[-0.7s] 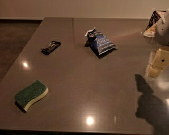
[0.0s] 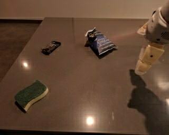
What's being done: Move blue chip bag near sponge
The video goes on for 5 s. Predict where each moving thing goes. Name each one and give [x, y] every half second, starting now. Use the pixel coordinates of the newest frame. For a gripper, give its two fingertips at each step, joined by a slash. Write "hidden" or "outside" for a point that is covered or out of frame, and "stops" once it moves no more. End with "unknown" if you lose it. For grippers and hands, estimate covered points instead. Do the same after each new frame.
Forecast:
blue chip bag: [100, 41] [100, 41] [100, 41] [100, 41] [100, 41] [100, 41] [99, 41] [97, 41] [89, 47] [80, 55] [68, 66]
robot gripper: [138, 74]/[138, 32] [125, 65]/[130, 30] [111, 56]/[122, 28] [102, 54]/[113, 31] [97, 54]/[108, 34] [95, 54]/[105, 37] [96, 52]/[102, 40] [97, 49]/[100, 41] [95, 51]/[97, 44] [90, 58]/[91, 50] [80, 68]/[81, 59]

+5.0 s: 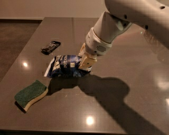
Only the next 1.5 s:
blue chip bag: [68, 66] [61, 72] [60, 81] [62, 87]
robot gripper: [80, 68]/[81, 59] [74, 73]/[73, 63] [73, 81]/[69, 60] [75, 87]/[67, 55]

